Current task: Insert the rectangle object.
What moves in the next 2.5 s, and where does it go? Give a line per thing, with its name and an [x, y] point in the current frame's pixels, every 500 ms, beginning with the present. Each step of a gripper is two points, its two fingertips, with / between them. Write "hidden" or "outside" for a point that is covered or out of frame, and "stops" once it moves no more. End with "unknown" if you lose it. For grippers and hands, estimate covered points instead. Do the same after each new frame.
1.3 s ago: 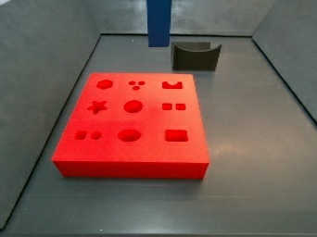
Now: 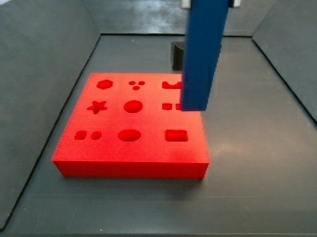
blue rectangular peg: [202, 47] [201, 60] [187, 77] [187, 88] [186, 94] [177, 95]
robot gripper: [188, 8]/[233, 7] [190, 35]/[228, 34] [175, 61]/[209, 61] [174, 75]/[207, 75] [172, 82]/[205, 81] [162, 84]/[195, 83]

